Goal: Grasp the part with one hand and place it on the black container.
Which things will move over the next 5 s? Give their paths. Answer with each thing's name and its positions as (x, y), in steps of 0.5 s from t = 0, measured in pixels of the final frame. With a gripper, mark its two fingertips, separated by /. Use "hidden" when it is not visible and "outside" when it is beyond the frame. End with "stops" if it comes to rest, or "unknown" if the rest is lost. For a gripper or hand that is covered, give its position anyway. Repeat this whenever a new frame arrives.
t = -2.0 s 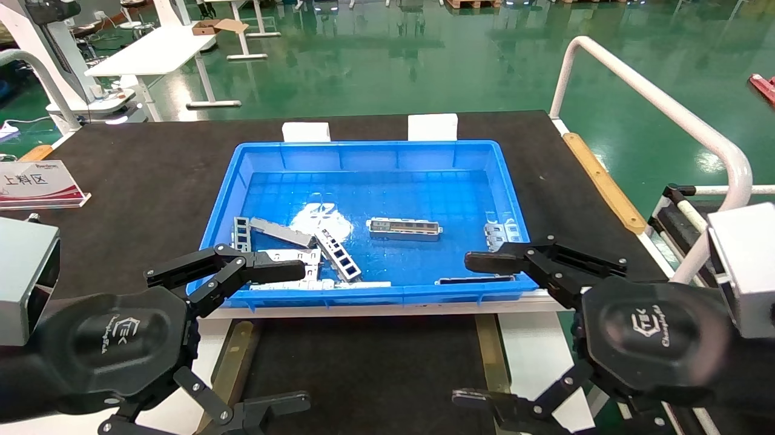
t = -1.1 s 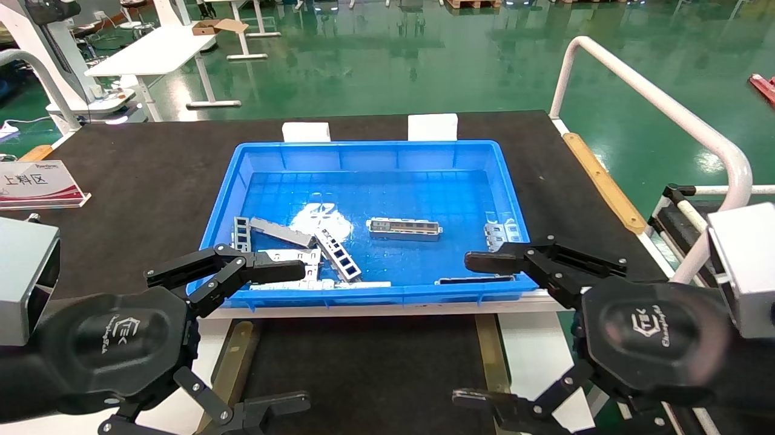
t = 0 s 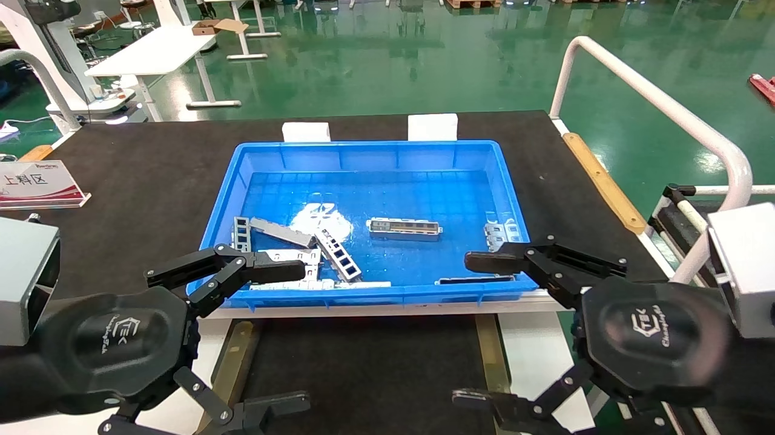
long grey metal bracket: (403, 228) (403, 228) (403, 228) (403, 228) (403, 228) (403, 228) (403, 228) (405, 229) (408, 218) (412, 204) (444, 174)
robot's left gripper: (292, 390)/(290, 283) (330, 351)/(319, 261) (366, 273)/(345, 214) (390, 236)/(365, 191) (395, 226)/(370, 187) (385, 232)/(360, 197) (391, 246)/(366, 211) (392, 250)/(370, 220) (391, 248)/(377, 230) (393, 227)/(388, 220) (421, 207)/(417, 202)
robot's right gripper: (465, 398)/(465, 260) (465, 398)/(465, 260) (465, 398)/(465, 260) (465, 398)/(465, 260) (465, 398)/(465, 260) (465, 398)/(465, 260) (465, 398)/(464, 260) (457, 386)/(458, 267) (444, 356)/(446, 287) (438, 329)/(439, 309) (438, 323)/(438, 316)

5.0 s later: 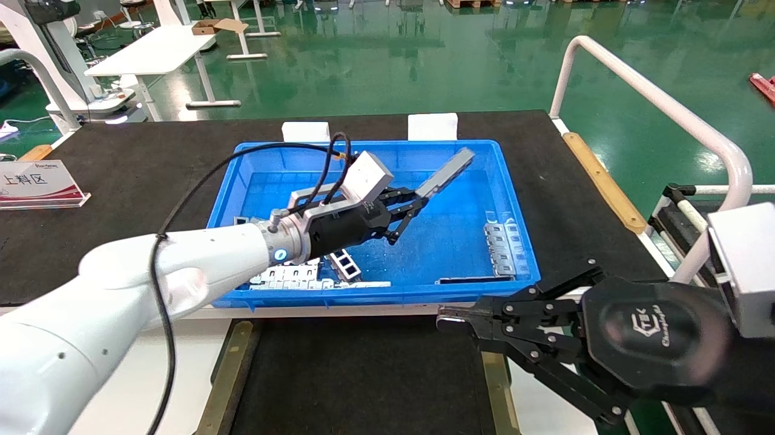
long grey metal bracket: (444, 174) (476, 221) (436, 330) (417, 421) (402, 427) (380, 389) (378, 379) (377, 370) (378, 372) (385, 377) (385, 377)
robot's left gripper: (421, 207)/(417, 202) (429, 263)/(426, 256) (389, 362)/(387, 353) outside outside (370, 431)/(364, 428) (372, 411)/(367, 411) (376, 406)/(371, 406) (378, 408)/(372, 409) (383, 409)/(370, 409) (393, 409)/(366, 401)
robot's right gripper: (438, 323)/(438, 316) (438, 323)/(438, 316) (438, 323)/(438, 316) (438, 323)/(438, 316) (438, 323)/(438, 316) (438, 323)/(438, 316) (438, 323)/(438, 316) (438, 323)/(438, 316) (438, 323)/(438, 316) (439, 336)/(440, 303) (447, 366)/(449, 280)

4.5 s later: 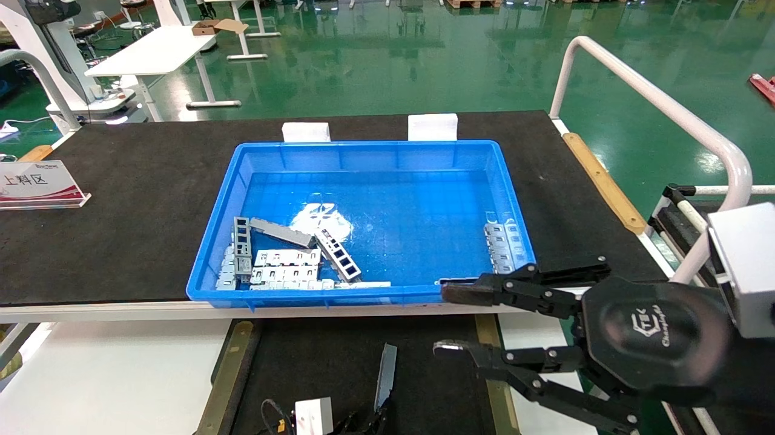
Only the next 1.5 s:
robot's left gripper: (383, 409)/(370, 409) (393, 409)/(366, 401) (387, 419)/(352, 392) (370, 434)/(338, 391)
robot's right gripper: (439, 336)/(440, 303) (447, 366)/(449, 280) (461, 392)/(461, 263) (465, 398)/(465, 260)

